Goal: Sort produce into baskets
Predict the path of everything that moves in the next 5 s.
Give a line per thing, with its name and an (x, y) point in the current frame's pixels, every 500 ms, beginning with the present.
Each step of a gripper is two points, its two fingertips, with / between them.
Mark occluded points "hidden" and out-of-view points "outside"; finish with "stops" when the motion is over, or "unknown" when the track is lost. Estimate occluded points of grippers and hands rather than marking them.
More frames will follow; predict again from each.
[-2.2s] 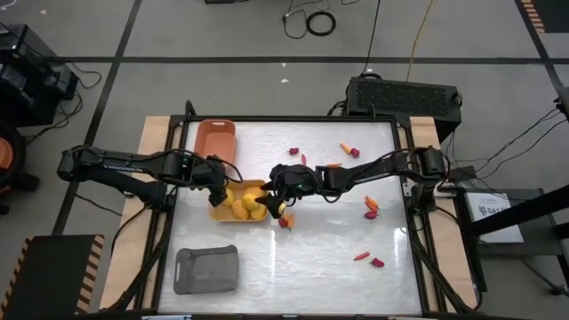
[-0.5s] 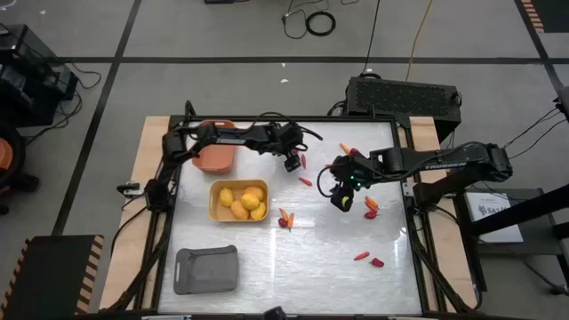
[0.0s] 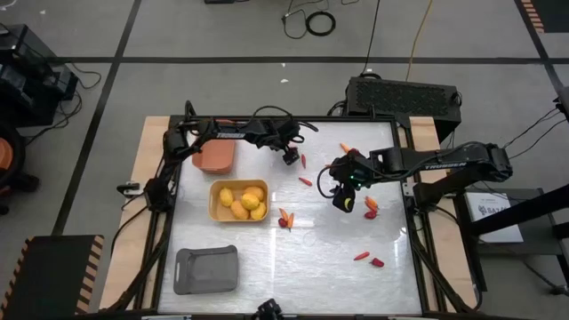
robot's left gripper: (284, 139)/(293, 152) (284, 140)/(291, 149) (287, 141)/(290, 145) (282, 138)/(289, 146) (279, 141)/(289, 149) (258, 131)/(268, 141) (232, 137)/(243, 145) (228, 138)/(240, 146) (218, 139)/(230, 146) (196, 138)/(210, 144) (176, 139)/(191, 145)
robot's right gripper: (330, 192)/(334, 181) (330, 192)/(334, 181) (330, 191)/(334, 180) (330, 191)/(334, 180) (332, 188)/(336, 177) (334, 165)/(342, 159) (348, 154)/(356, 148) (352, 159)/(358, 153) (355, 161)/(356, 160) (279, 162)/(280, 161) (225, 143)/(227, 141)

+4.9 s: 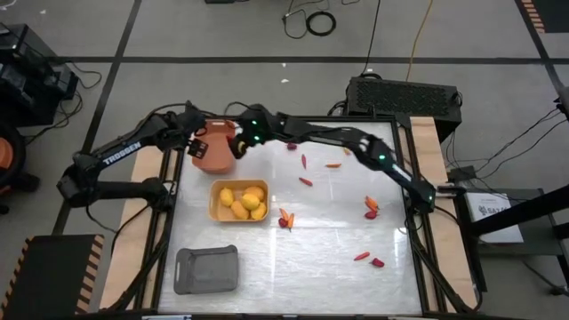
robot's left gripper: (177, 139)/(192, 146) (174, 145)/(189, 151) (186, 148)/(200, 154) (192, 144)/(205, 151) (209, 136)/(222, 142) (238, 140)/(249, 148) (252, 139)/(263, 146) (261, 123)/(273, 126) (276, 128)/(287, 131) (279, 131)/(291, 134) (280, 132)/(292, 135)
robot's right gripper: (229, 143)/(230, 141) (224, 143)/(229, 139) (258, 144)/(263, 137) (291, 148)/(296, 140) (323, 162)/(329, 155) (340, 168)/(346, 162) (344, 175)/(350, 169) stops

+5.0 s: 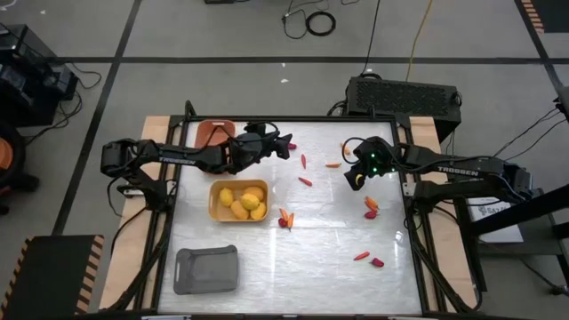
robot's left gripper: (280, 132)/(292, 135) (285, 145)/(296, 150) (288, 164)/(296, 173) (300, 183)/(306, 196) (298, 186)/(301, 202) (288, 151)/(296, 163) (282, 134)/(290, 145) (287, 133)/(291, 146) (288, 138)/(291, 151) (287, 144)/(289, 153) (287, 145)/(288, 149)

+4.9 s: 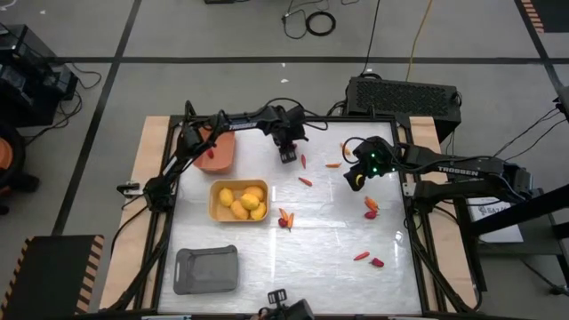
dark red pepper: (292, 147) hidden hidden hidden hidden hidden hidden hidden hidden (222, 156) (222, 156)
robot's left gripper: (287, 145)/(288, 150) (285, 144)/(285, 145) (266, 142)/(266, 144) (228, 140)/(229, 141) (215, 146)/(218, 148) (212, 144)/(220, 151) (223, 148)/(230, 156) (226, 139)/(233, 147) (224, 142)/(231, 149) (220, 137)/(229, 143) (214, 135)/(222, 141)
robot's right gripper: (343, 176)/(349, 170) (343, 176)/(349, 170) (342, 181)/(348, 175) (334, 192)/(338, 188) (338, 200)/(342, 196) (358, 229)/(363, 225) (373, 256)/(378, 251) (375, 265)/(384, 254) (376, 271)/(382, 257) (376, 268)/(379, 261) (371, 247)/(373, 243)

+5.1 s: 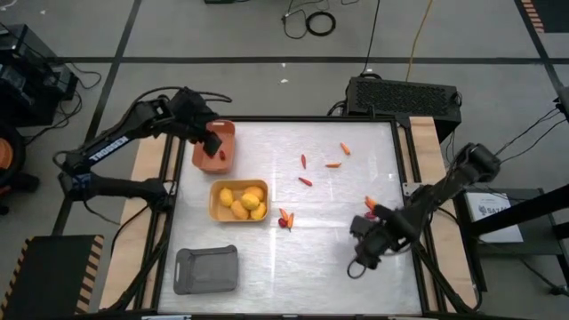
dark red pepper: hidden hidden (271, 156) (241, 153) (230, 152) (225, 151) (221, 151) (221, 151) (220, 151) (220, 151) hidden
robot's left gripper: (214, 136)/(222, 143) (229, 156)/(233, 166) (237, 194)/(240, 205) (234, 212)/(239, 222) (244, 229)/(251, 239) (245, 230)/(251, 239) (246, 231)/(252, 240) (250, 211)/(254, 222) (255, 196)/(258, 209) (262, 178)/(264, 191) (263, 173)/(265, 186)
robot's right gripper: (364, 241)/(366, 237) (309, 198)/(311, 195) (275, 160)/(277, 158) (235, 153)/(237, 150) (218, 152)/(220, 149) (217, 149)/(219, 144) (221, 148)/(225, 142) (248, 163)/(250, 156) (298, 183)/(299, 174) (358, 216)/(359, 207) (373, 222)/(371, 211)

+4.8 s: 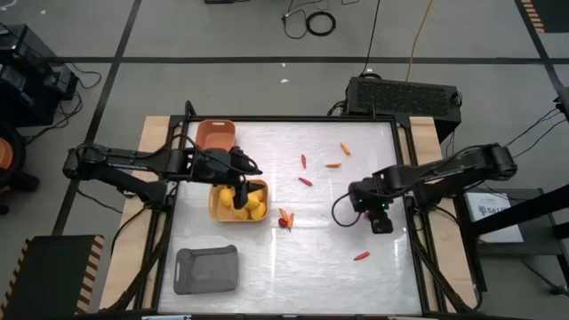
dark red pepper: (371, 215) hidden hidden hidden (301, 189) (255, 146) (224, 137) (219, 145) (219, 152) (219, 159) (219, 159)
robot's left gripper: (263, 173)/(265, 186) (263, 173)/(265, 186) (262, 174)/(264, 187) (261, 175)/(263, 188) (240, 183)/(244, 194) (215, 201)/(221, 211) (206, 222)/(214, 232) (210, 226)/(218, 235) (214, 227)/(222, 235) (216, 221)/(222, 232) (229, 197)/(231, 211)
robot's right gripper: (371, 221)/(369, 211) (374, 220)/(372, 208) (373, 220)/(373, 210) (368, 216)/(368, 213) (301, 193)/(301, 189) (254, 142)/(255, 138) (217, 137)/(219, 134) (218, 146)/(219, 143) (219, 155)/(221, 151) (224, 161)/(226, 155) (272, 172)/(274, 165)

